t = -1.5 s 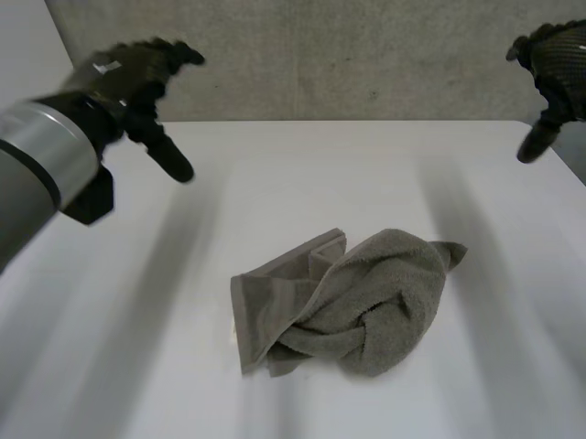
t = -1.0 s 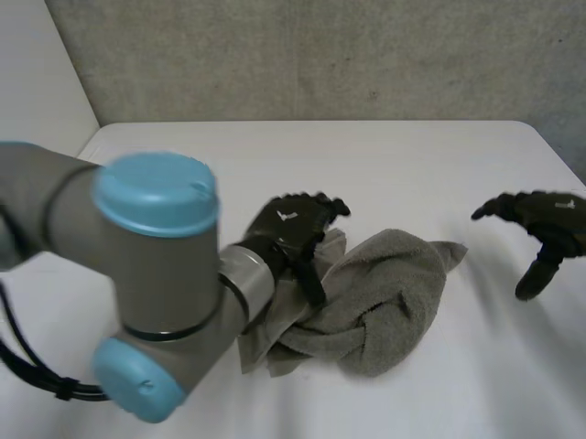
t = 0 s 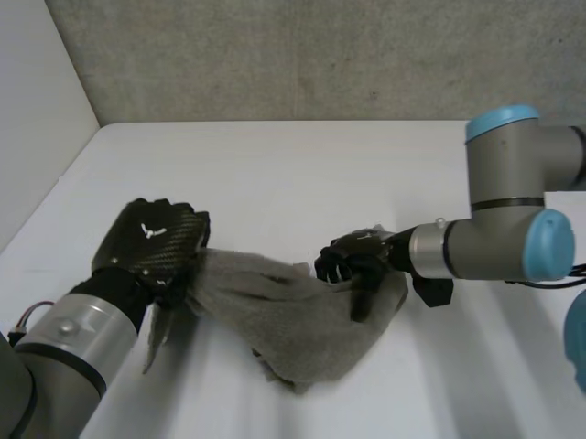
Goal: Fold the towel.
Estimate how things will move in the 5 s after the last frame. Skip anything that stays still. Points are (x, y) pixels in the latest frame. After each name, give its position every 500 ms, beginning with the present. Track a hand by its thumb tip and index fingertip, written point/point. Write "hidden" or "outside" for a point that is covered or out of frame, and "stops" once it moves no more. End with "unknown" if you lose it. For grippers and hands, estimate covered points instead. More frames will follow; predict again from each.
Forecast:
gray towel: (288, 309) (280, 286) (272, 263) (268, 248) (270, 251) (273, 257) (273, 257) (272, 257) (269, 255) (266, 253) (269, 215)
left robot hand: (188, 288)/(201, 252) (183, 282)/(197, 249) (179, 276)/(193, 247) (170, 267)/(186, 237) (163, 262)/(179, 230) (160, 263)/(175, 231) (163, 267)/(179, 239) (162, 269)/(179, 245) (146, 258)/(160, 237) (130, 247)/(142, 230) (104, 203)/(116, 178)
right robot hand: (358, 316)/(321, 276) (371, 311)/(329, 260) (384, 306)/(338, 245) (390, 299)/(345, 228) (387, 293)/(351, 247) (376, 285)/(358, 266) (396, 292)/(377, 270) (408, 297)/(388, 273) (389, 292)/(368, 273) (370, 287)/(349, 273) (444, 189)/(425, 168)

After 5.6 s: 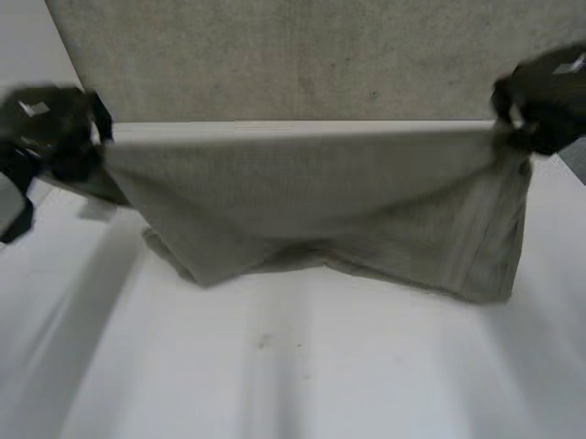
gray towel: (320, 205) (300, 59) (296, 188) (302, 200) (309, 202) (324, 193) (321, 224) (245, 119) (231, 184) (206, 187) (209, 205)
left robot hand: (95, 164)/(106, 142) outside (156, 194)/(166, 175) (152, 223)/(163, 201) (140, 232)/(151, 208) (110, 182)/(121, 162) (137, 214)/(151, 196) outside (122, 162)/(133, 149) (88, 114)/(102, 100) (99, 112)/(116, 100)
right robot hand: (517, 142)/(503, 121) outside (435, 209)/(417, 187) (457, 236)/(445, 216) (486, 236)/(478, 216) (530, 162)/(520, 139) (535, 202)/(517, 185) outside (443, 206)/(403, 137) (322, 166)/(268, 80) (252, 238)/(208, 168)

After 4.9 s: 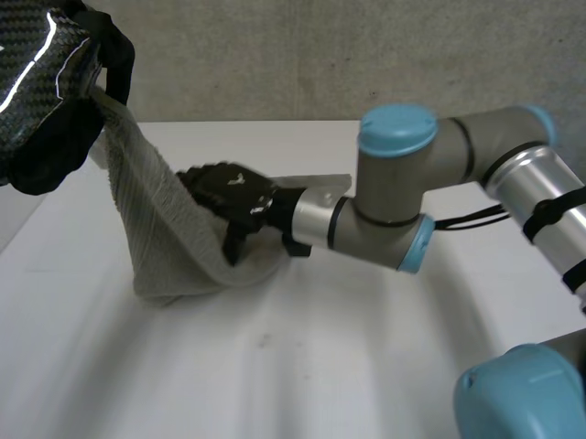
gray towel: (195, 218) (264, 156) (284, 211) (291, 294) (296, 345) (297, 346) (307, 269) (335, 242) (353, 175) (328, 85) (298, 187)
left robot hand: (97, 113)/(114, 102) (108, 108)/(123, 93) (118, 134)/(134, 123) (129, 169)/(145, 163) (136, 191)/(151, 188) (136, 195)/(150, 191) (106, 144)/(124, 143) (98, 166)/(114, 159) (128, 243)/(140, 230) outside (131, 199)/(142, 182)
right robot hand: (231, 261)/(183, 184) (338, 148)/(309, 105) (367, 193)/(337, 154) (376, 278)/(340, 236) (379, 330)/(340, 290) (371, 336)/(336, 301) (447, 173)/(422, 150) (526, 147)/(504, 132) (501, 260)/(472, 247) outside (457, 219)/(434, 197)

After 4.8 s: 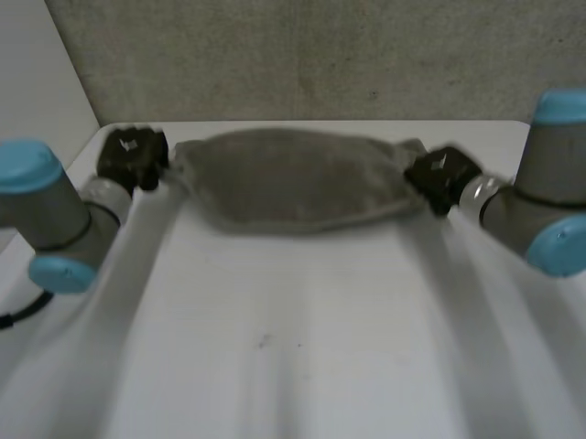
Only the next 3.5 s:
gray towel: (298, 179) (298, 198) (308, 226) (313, 243) (309, 244) (309, 244) (319, 242) (389, 254)
left robot hand: (154, 183)/(165, 166) (96, 224)/(108, 206) (129, 213)/(140, 196) (147, 213)/(160, 177) (148, 222)/(162, 150) (155, 222)/(162, 137) stops
right robot hand: (438, 210)/(417, 188) (486, 233)/(461, 210) (472, 220)/(449, 197) (463, 210)/(436, 176) (468, 241)/(432, 183) (483, 293)/(457, 241) (504, 273)/(490, 251) (478, 171)/(460, 146)

